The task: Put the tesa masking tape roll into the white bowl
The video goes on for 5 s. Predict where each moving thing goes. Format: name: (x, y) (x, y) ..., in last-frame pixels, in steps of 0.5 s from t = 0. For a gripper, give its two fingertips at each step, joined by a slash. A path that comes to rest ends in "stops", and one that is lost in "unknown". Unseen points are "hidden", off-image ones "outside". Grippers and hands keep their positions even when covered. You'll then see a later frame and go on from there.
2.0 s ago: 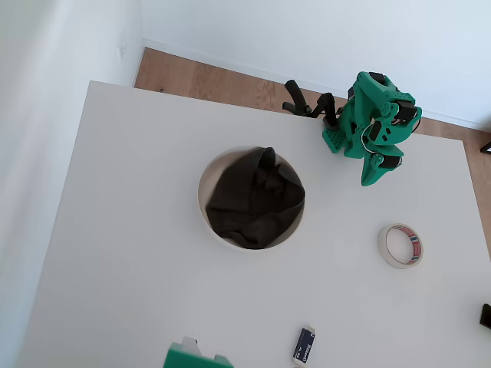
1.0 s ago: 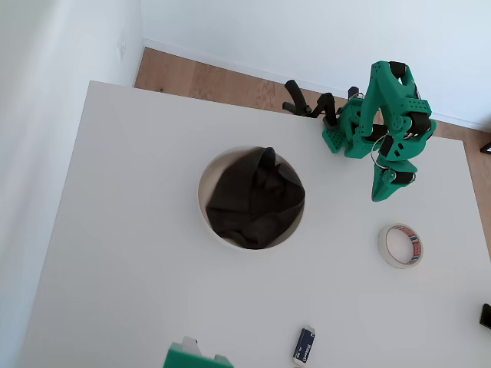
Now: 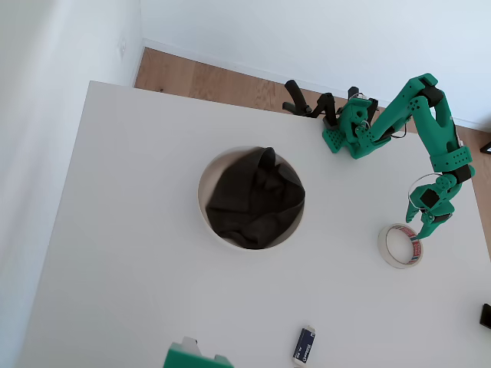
tesa masking tape roll: (400, 246) (400, 246) (400, 246) (400, 246) (401, 246) (404, 245) (407, 243) (410, 243) (409, 248) (392, 246) (307, 217)
gripper: (407, 224)/(416, 239) (406, 223)/(413, 236) (407, 223)/(413, 234) (400, 224)/(405, 236) (399, 224)/(404, 236) (398, 224)/(402, 234) (400, 223)/(401, 226) (399, 223)/(400, 226) (413, 224)/(414, 227) (389, 231)/(390, 233) (308, 204)/(307, 205)

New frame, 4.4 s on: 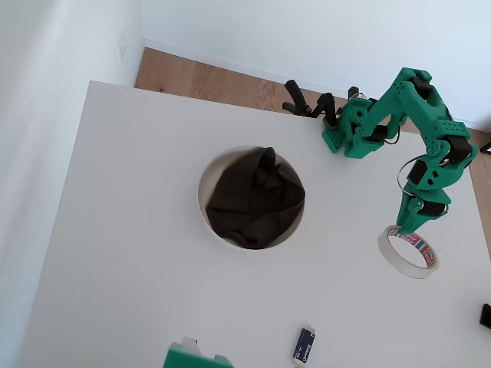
tesa masking tape roll: (408, 252) (325, 222) (236, 193) (228, 197) (220, 201) stops
gripper: (400, 231)/(401, 234) (327, 211)/(327, 212) (250, 187)/(248, 188) (237, 192)/(229, 194) (237, 193)/(230, 194) (245, 185)/(236, 187) (248, 192)/(248, 192) (302, 205)/(302, 205) (399, 209)/(399, 209) (380, 200)/(380, 200) (372, 193)/(372, 193)

